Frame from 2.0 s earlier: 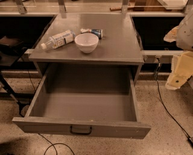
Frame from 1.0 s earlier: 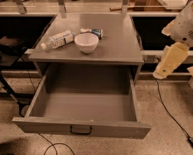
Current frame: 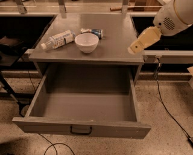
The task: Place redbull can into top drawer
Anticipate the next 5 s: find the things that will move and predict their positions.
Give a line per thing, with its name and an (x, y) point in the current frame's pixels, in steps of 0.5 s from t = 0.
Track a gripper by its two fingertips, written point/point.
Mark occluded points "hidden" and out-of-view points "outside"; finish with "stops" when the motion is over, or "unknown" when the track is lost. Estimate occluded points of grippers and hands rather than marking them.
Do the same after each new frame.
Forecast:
gripper with yellow fingers: (130, 51)/(155, 21) (124, 41)/(153, 19) (120, 35)/(151, 18) (116, 32)/(147, 18) (105, 29)/(136, 20) (94, 26)/(125, 22) (84, 24)/(115, 25) (83, 24)/(114, 25) (80, 23)/(111, 26) (81, 23)/(112, 27) (81, 25)/(112, 28)

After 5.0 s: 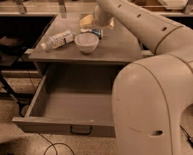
blue and silver Red Bull can: (92, 33) (92, 33) (92, 33) (92, 33) (92, 33) (92, 33) (92, 33) (91, 33) (89, 32) (87, 31) (86, 30)
gripper with yellow fingers: (81, 25)/(112, 28) (81, 25)/(111, 28) (80, 26)/(110, 28) (79, 27)/(109, 29) (78, 28)/(107, 29) (77, 30)/(106, 30) (77, 31)/(105, 31) (77, 32)/(103, 31) (80, 32)/(101, 32) (83, 32)/(98, 33) (84, 31)/(97, 33)

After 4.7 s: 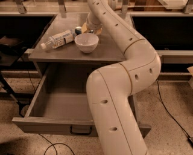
blue and silver Red Bull can: (86, 31) (87, 30) (87, 29) (89, 24) (93, 19) (97, 15) (102, 13) (108, 12) (111, 15) (112, 17) (108, 18)
gripper with yellow fingers: (84, 31)/(98, 33) (85, 31)/(97, 33) (86, 31)/(96, 33) (89, 27)/(98, 29) (93, 23)/(103, 24) (99, 19)/(107, 21) (104, 17)/(112, 20) (111, 17)/(119, 19) (115, 20)/(122, 21) (116, 22)/(123, 23) (113, 25)/(120, 24)

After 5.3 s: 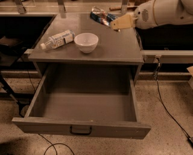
blue and silver Red Bull can: (105, 19) (107, 35) (106, 53) (103, 68) (101, 73) (98, 77) (89, 89) (81, 97) (76, 101) (82, 104) (100, 112)
gripper with yellow fingers: (112, 26)/(118, 25) (113, 42)/(119, 37) (111, 59)/(116, 53) (109, 73)/(113, 66) (107, 78)/(111, 70) (104, 82)/(108, 75) (96, 93)/(100, 86) (87, 101)/(91, 93) (82, 104)/(86, 96) (81, 107)/(87, 94) (78, 113)/(94, 86)

